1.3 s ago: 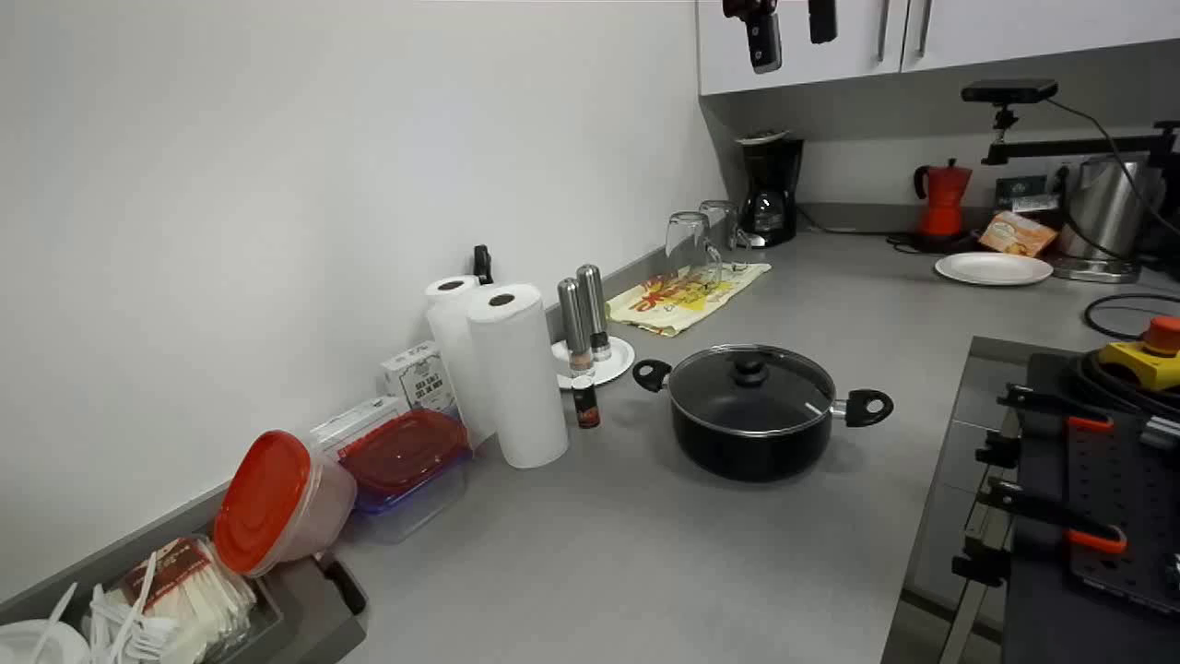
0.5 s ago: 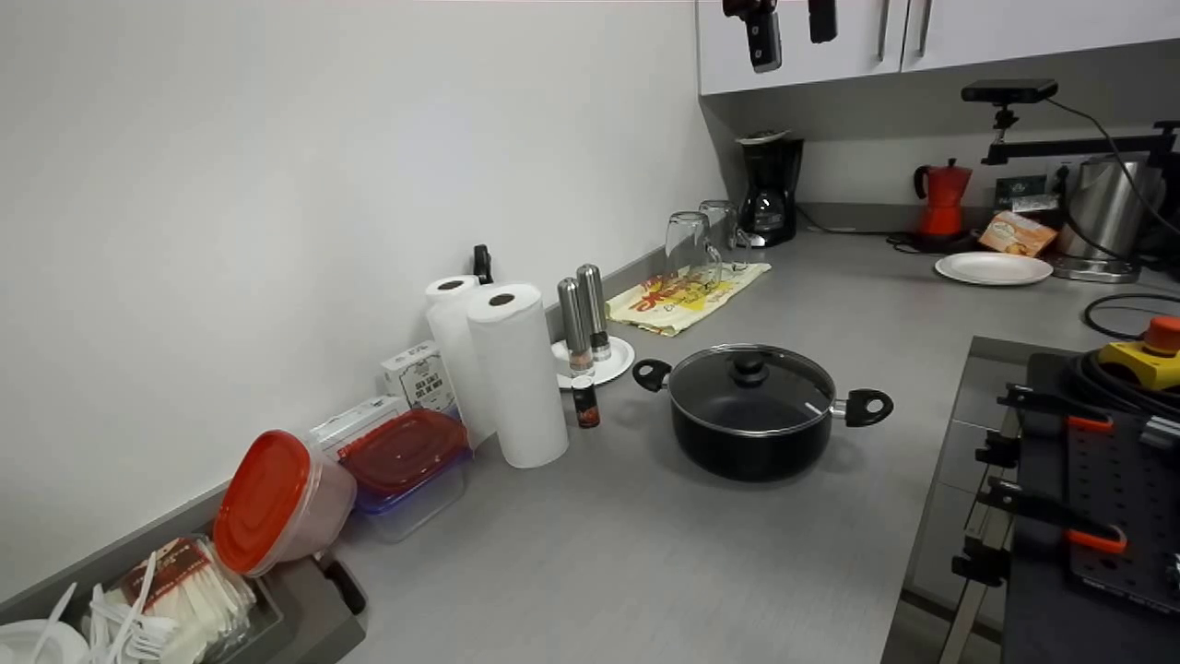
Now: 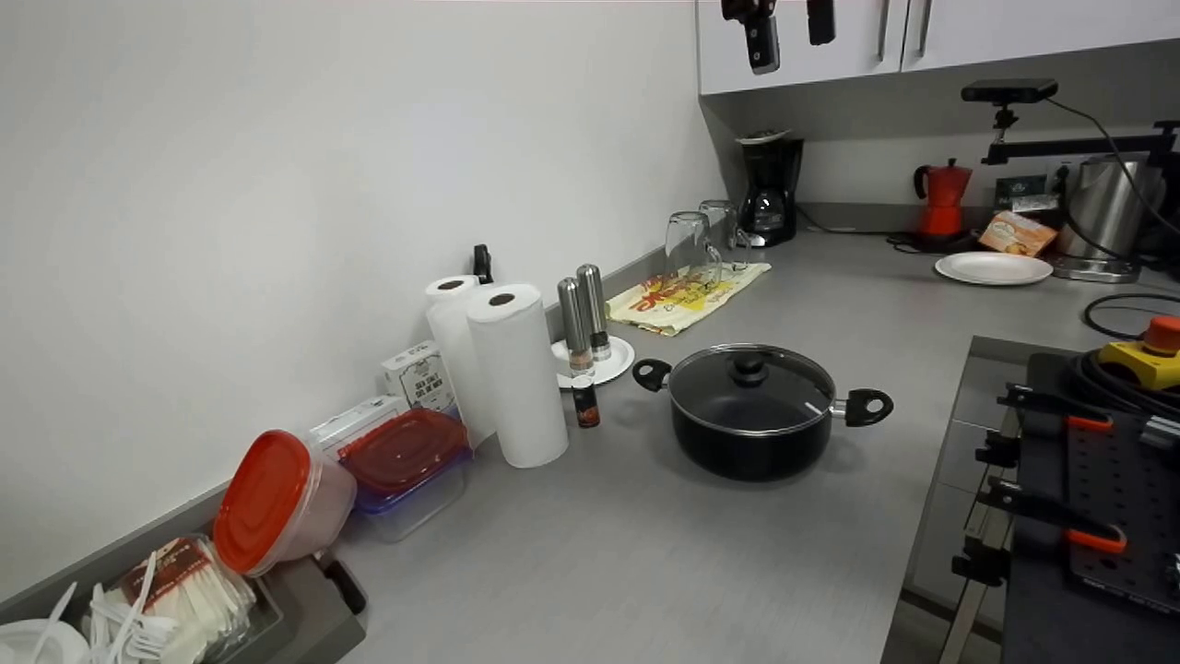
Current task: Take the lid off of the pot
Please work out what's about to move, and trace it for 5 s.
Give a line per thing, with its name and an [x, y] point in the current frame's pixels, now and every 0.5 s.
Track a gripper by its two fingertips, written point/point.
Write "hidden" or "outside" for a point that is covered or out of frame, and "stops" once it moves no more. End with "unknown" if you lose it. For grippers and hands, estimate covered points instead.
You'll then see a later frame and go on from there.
gripper: [819, 43]/[765, 72] [793, 88]/[742, 116] [774, 180]/[728, 207] [801, 259]/[753, 287] [853, 330]/[799, 356] [805, 297]/[748, 313] [753, 248]/[694, 263] [719, 277]/[660, 287] [721, 276]/[662, 286] [746, 276]/[688, 286] [756, 285]/[698, 295]

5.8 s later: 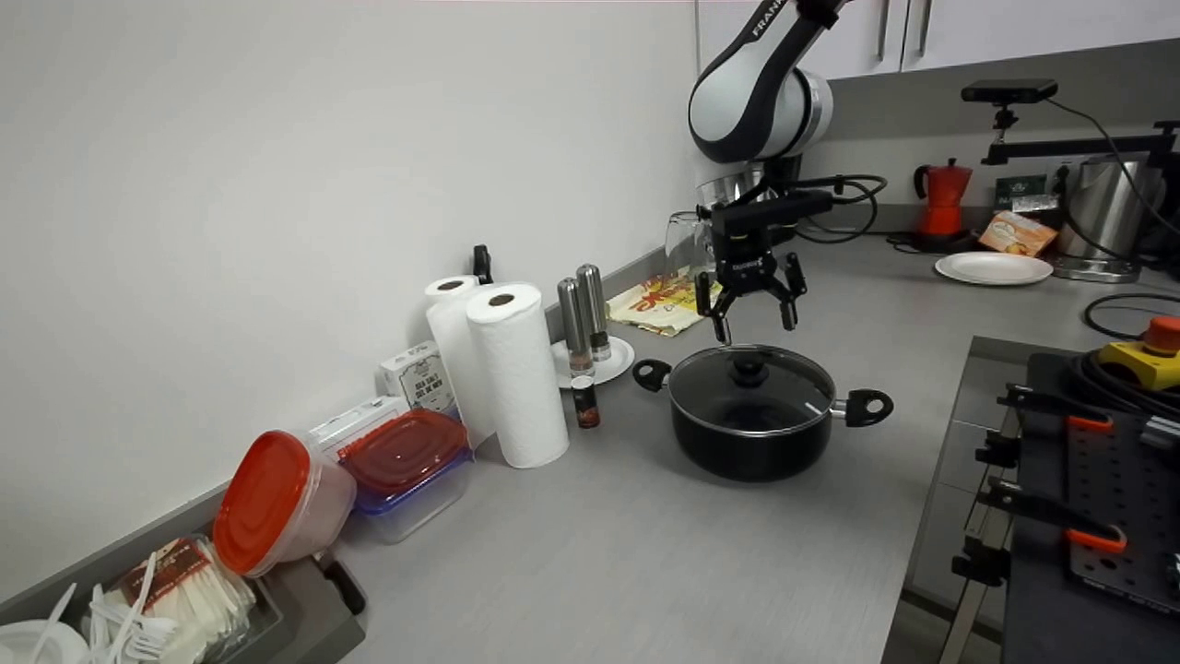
glass lid with black knob: [750, 389] [750, 389] [750, 389] [750, 389] [750, 389] [750, 389] [750, 389] [750, 389] [751, 389] [753, 389] [746, 365]
gripper: [788, 331]/[730, 346] [785, 317]/[725, 328] [781, 308]/[721, 315] [791, 322]/[730, 332] [791, 329]/[731, 344] [765, 340]/[706, 351] [770, 337]/[712, 348] [779, 346]/[722, 358] [783, 362]/[732, 371] [767, 366]/[737, 371] [764, 361]/[733, 366]

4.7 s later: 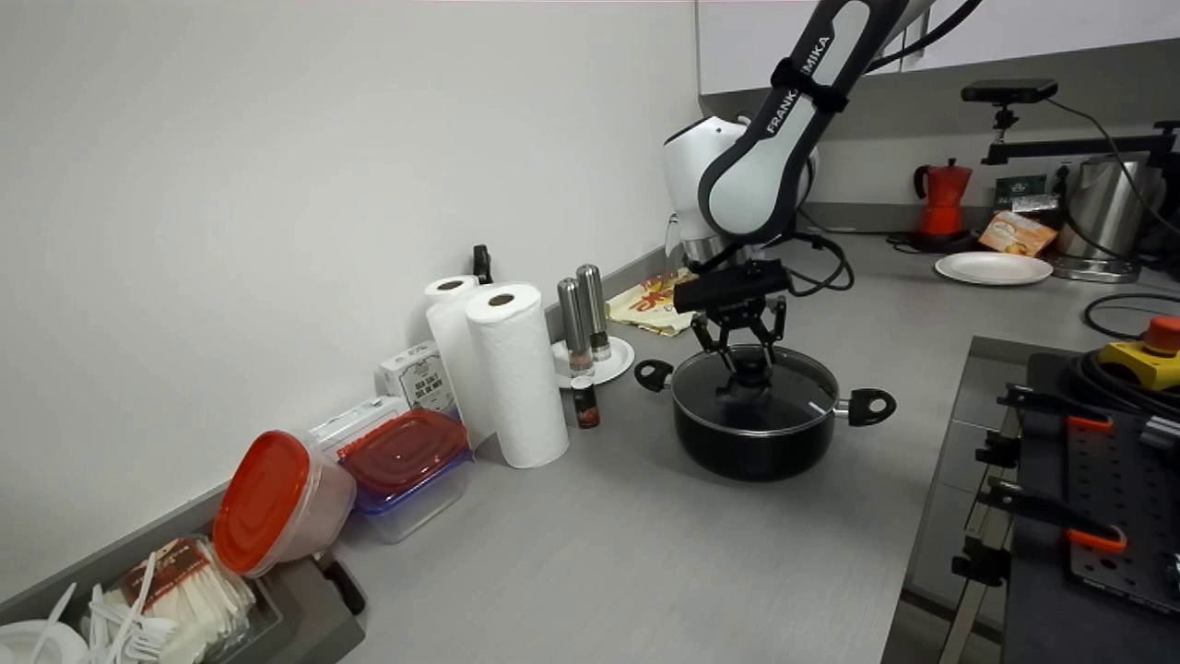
glass lid with black knob: [754, 389] [741, 352] [709, 318] [647, 286] [596, 283] [576, 330] [597, 380] [615, 427] [610, 455] [589, 475] [570, 506]
gripper: [767, 366]/[737, 371] [759, 347]/[727, 352] [731, 275]/[696, 281] [661, 226]/[621, 234] [617, 229]/[580, 243] [588, 277]/[556, 298] [608, 330]/[580, 354] [627, 378]/[601, 402] [622, 415]/[596, 440] [598, 429]/[574, 455] [577, 460]/[552, 486]

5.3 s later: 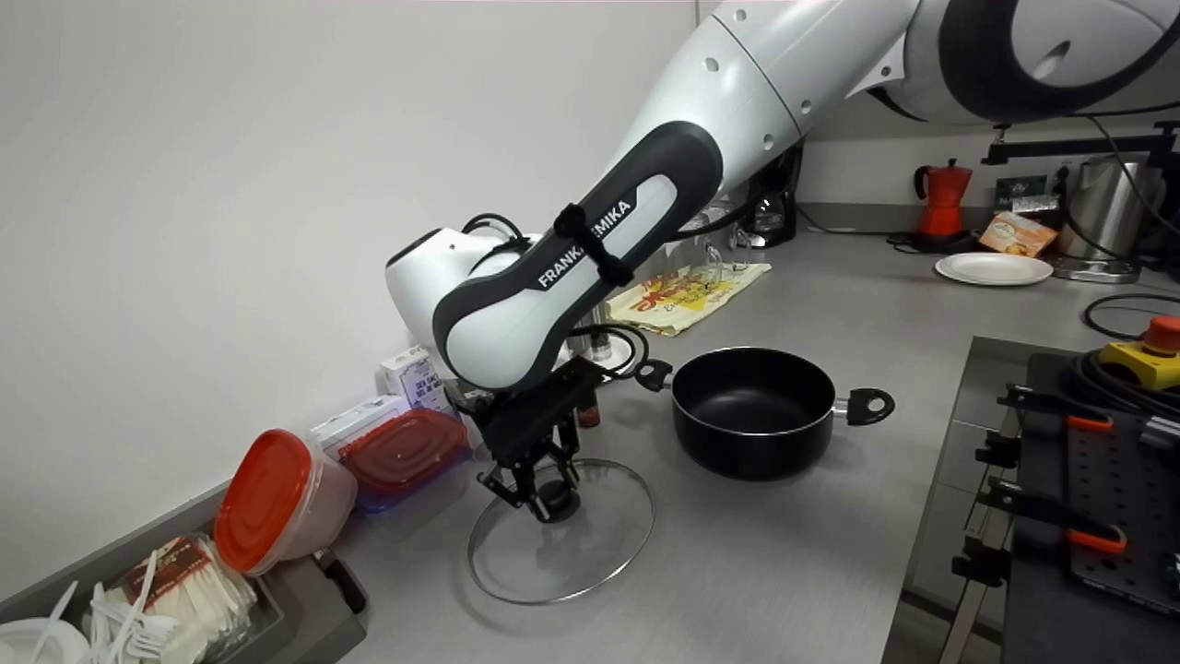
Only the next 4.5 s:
glass lid with black knob: [560, 531] [555, 543] [549, 554] [544, 564] [541, 557] stops
gripper: [572, 487]/[546, 512] [566, 502]/[540, 528] [559, 513]/[532, 538] [556, 521]/[529, 547] [550, 515]/[523, 541] [548, 508]/[521, 532] [553, 512]/[526, 537] [553, 514]/[526, 539] [560, 502]/[515, 543] [555, 487]/[502, 532]

